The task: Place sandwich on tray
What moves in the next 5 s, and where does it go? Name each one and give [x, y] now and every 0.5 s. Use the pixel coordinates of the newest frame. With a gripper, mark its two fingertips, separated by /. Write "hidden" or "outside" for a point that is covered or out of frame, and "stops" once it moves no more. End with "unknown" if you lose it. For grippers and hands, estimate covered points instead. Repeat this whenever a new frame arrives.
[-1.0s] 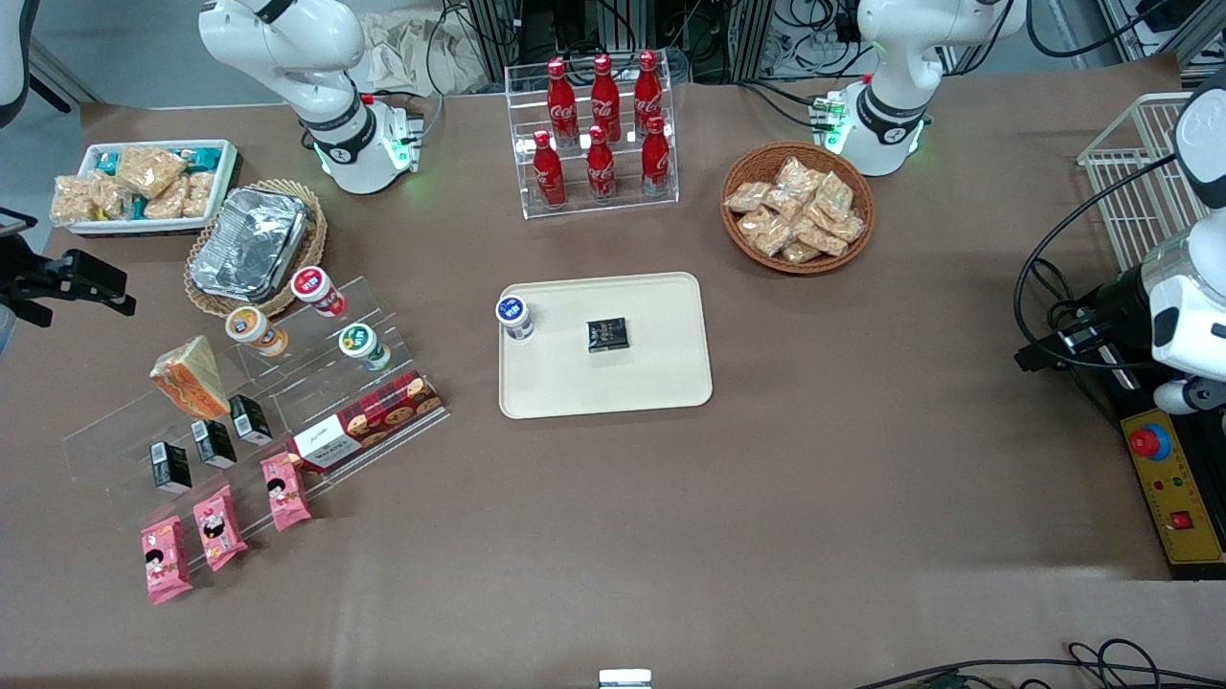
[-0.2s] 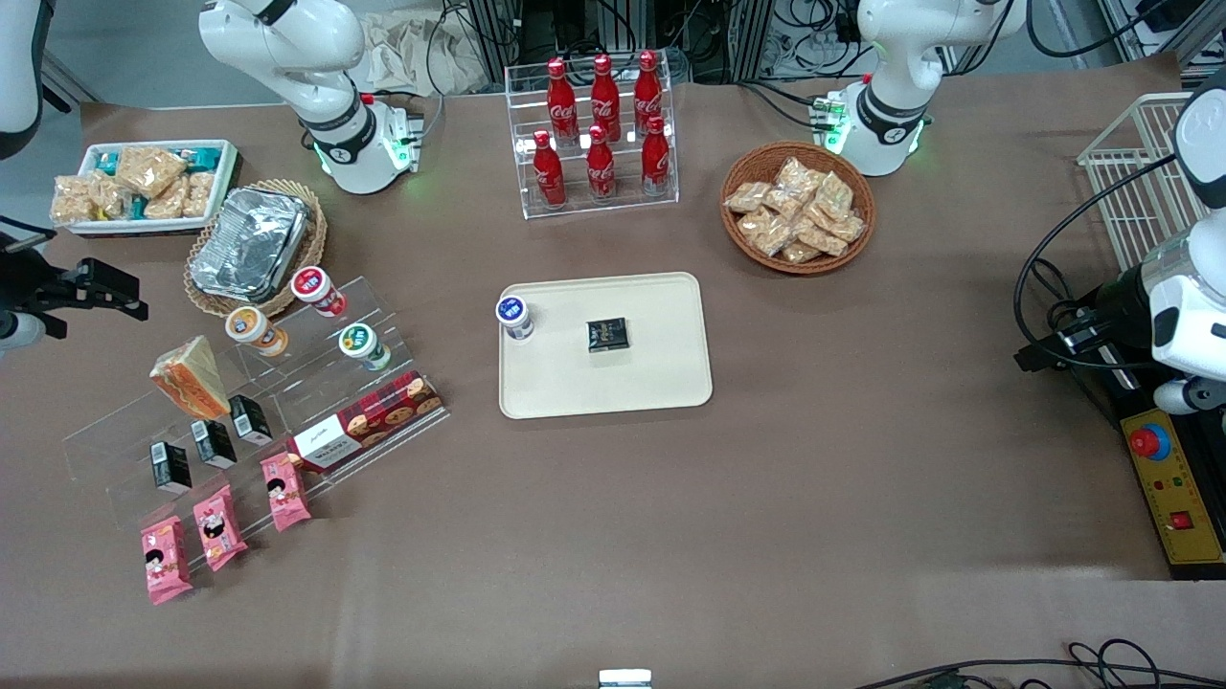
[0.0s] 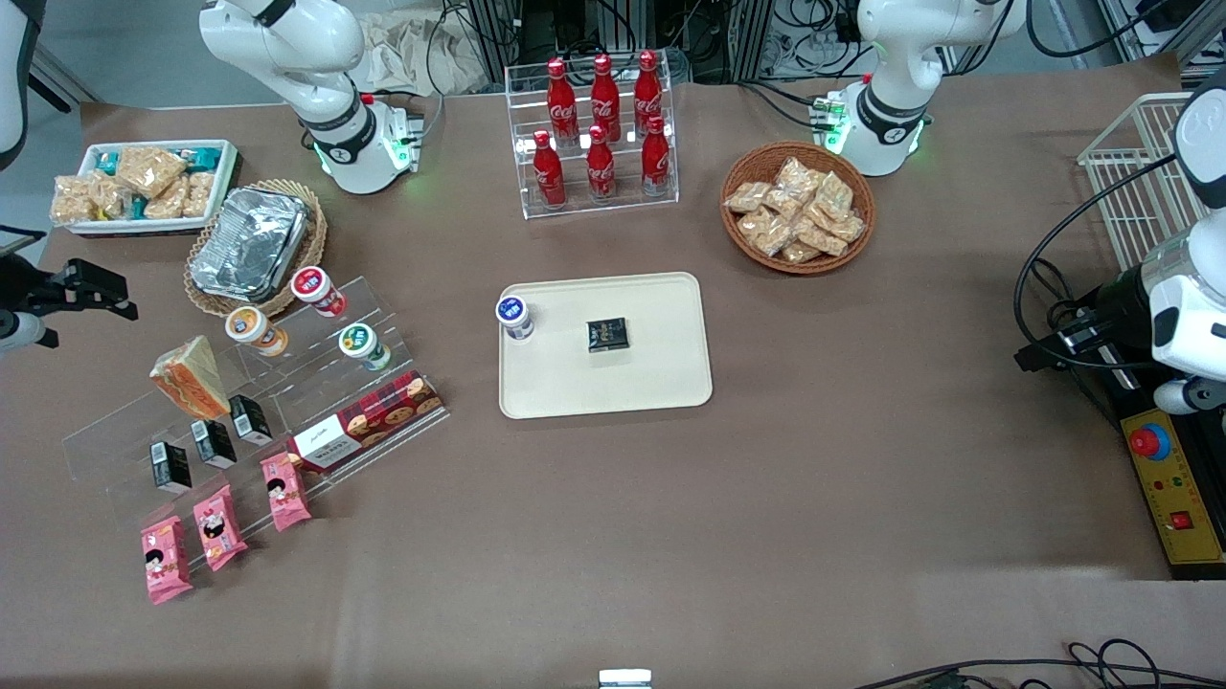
triangular sandwich: [190, 377] [190, 377] [190, 377] [190, 377] [190, 377] [188, 378] [169, 394] [163, 394] [310, 384] [478, 366] [552, 366]
gripper: [62, 340]/[134, 314] [50, 379]/[116, 337] [110, 395]/[159, 350] [130, 388]/[176, 345] [153, 387]/[198, 346] [167, 392]/[201, 362] [160, 397]/[180, 381] [126, 392]/[139, 381] [294, 376]/[301, 363] [485, 358]/[486, 346] [576, 363]/[573, 353]

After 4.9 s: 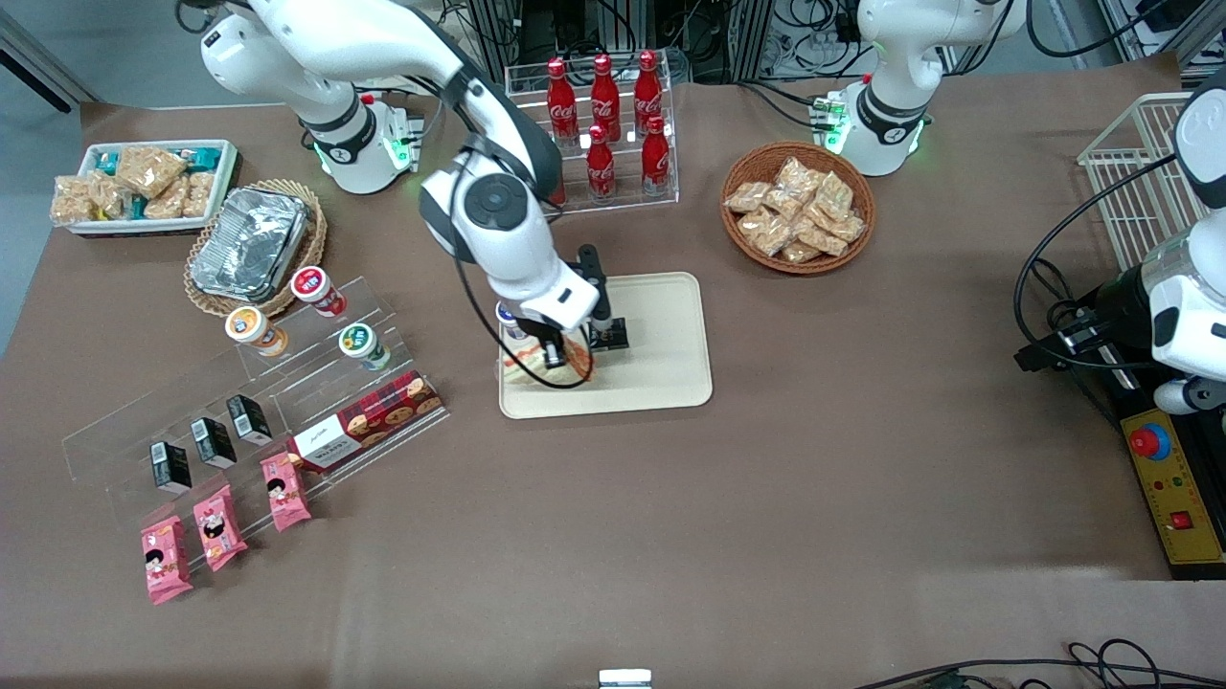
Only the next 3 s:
triangular sandwich: [546, 362] [567, 376] [583, 387] stops
gripper: [561, 361]/[559, 350] [592, 372]/[587, 363] [599, 384]/[594, 375] [600, 396]/[585, 359] [547, 369]/[553, 317] [399, 388]/[448, 345] [228, 371]/[298, 349]

